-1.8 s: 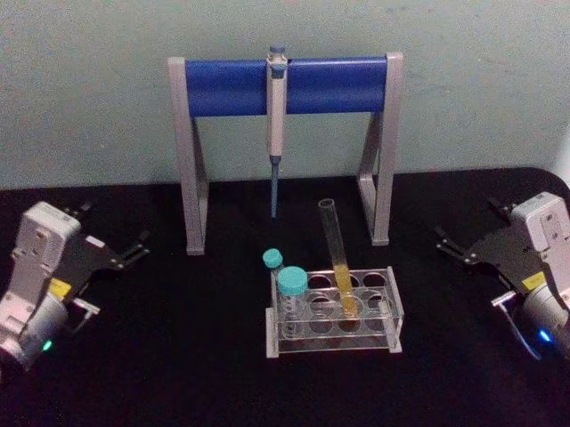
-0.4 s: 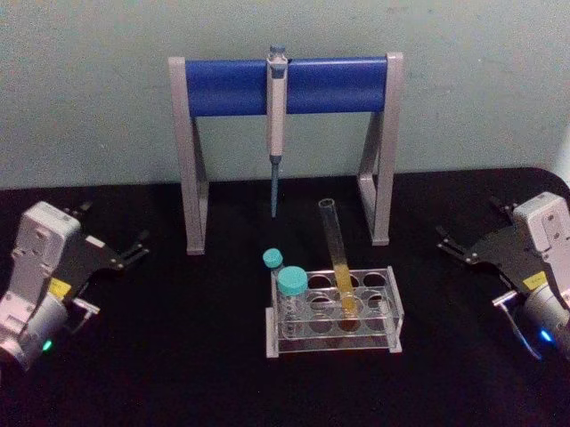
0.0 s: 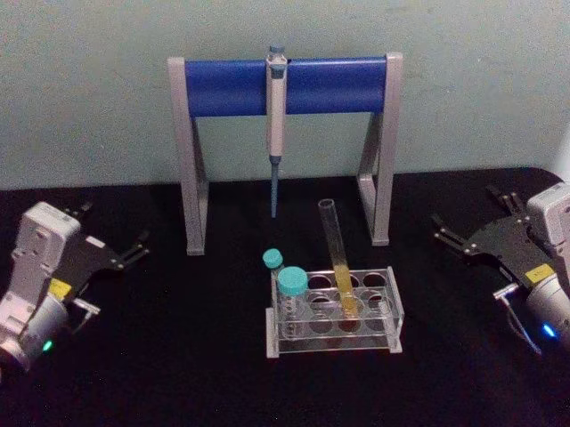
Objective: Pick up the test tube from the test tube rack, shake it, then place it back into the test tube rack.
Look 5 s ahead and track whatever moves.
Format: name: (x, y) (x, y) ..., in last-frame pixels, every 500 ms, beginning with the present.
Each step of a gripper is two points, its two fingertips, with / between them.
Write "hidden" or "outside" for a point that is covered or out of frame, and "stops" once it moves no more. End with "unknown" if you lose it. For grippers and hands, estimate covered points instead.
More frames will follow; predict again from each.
glass test tube with yellow liquid: (339, 264) (339, 264) (339, 264) (339, 264) (339, 264) (339, 264) (339, 264) (340, 264) (340, 262) (344, 250) (355, 210)
robot's right gripper: (439, 217)/(491, 189) (399, 223)/(445, 187) (343, 240)/(383, 199) (320, 249)/(357, 211) (313, 252)/(349, 215) (313, 253)/(349, 215) (315, 249)/(346, 217) (325, 240)/(337, 226) (328, 238)/(336, 229) (333, 230)/(342, 221) (344, 192)/(354, 183)

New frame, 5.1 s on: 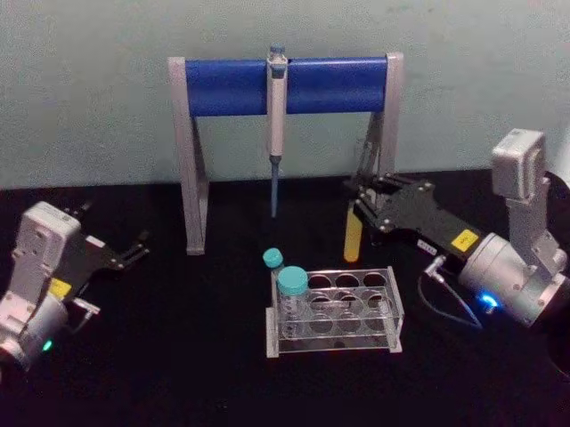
glass test tube with yellow liquid: (358, 201) (369, 185) (360, 200) (374, 223) (396, 188) (373, 189) (377, 223) (405, 200) (374, 189) (368, 213) (386, 220)
robot's right gripper: (350, 182)/(361, 173) (369, 162)/(380, 154) (347, 178)/(357, 168) (372, 208)/(381, 197) (392, 172)/(404, 162) (369, 160)/(380, 153) (367, 196)/(375, 188) (405, 182)/(415, 172) (367, 165)/(378, 156) (349, 186)/(357, 177) (390, 200)/(399, 190)

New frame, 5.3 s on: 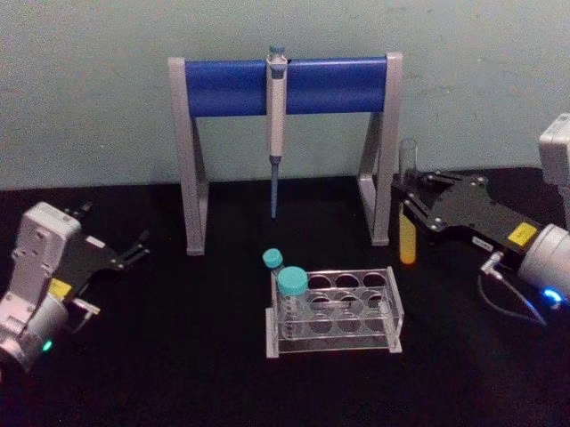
glass test tube with yellow liquid: (408, 202) (372, 185) (359, 208) (385, 214) (385, 204) (367, 207) (359, 219) (353, 227) (348, 234) (344, 245) (343, 253)
robot's right gripper: (398, 179)/(409, 169) (368, 159)/(379, 150) (338, 184)/(347, 175) (392, 195)/(400, 186) (380, 175)/(390, 167) (360, 184)/(369, 175) (352, 195)/(361, 186) (345, 204)/(353, 195) (341, 212)/(349, 204) (335, 225)/(344, 216) (334, 231)/(342, 222)

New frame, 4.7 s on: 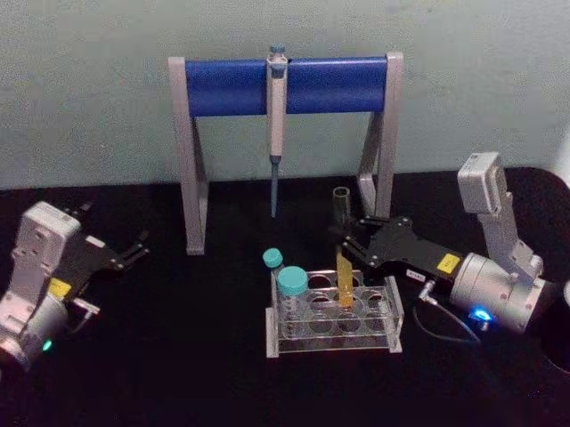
glass test tube with yellow liquid: (343, 249) (343, 255) (343, 260) (344, 263) (343, 264) stops
robot's right gripper: (335, 227)/(343, 218) (334, 233)/(342, 224) (334, 238)/(342, 229) (334, 241)/(342, 232) (332, 244)/(340, 235) (332, 244)/(340, 235) (325, 251)/(345, 229) (319, 258)/(352, 221) (335, 218)/(374, 182) (400, 185)/(450, 164) (408, 233)/(456, 216)

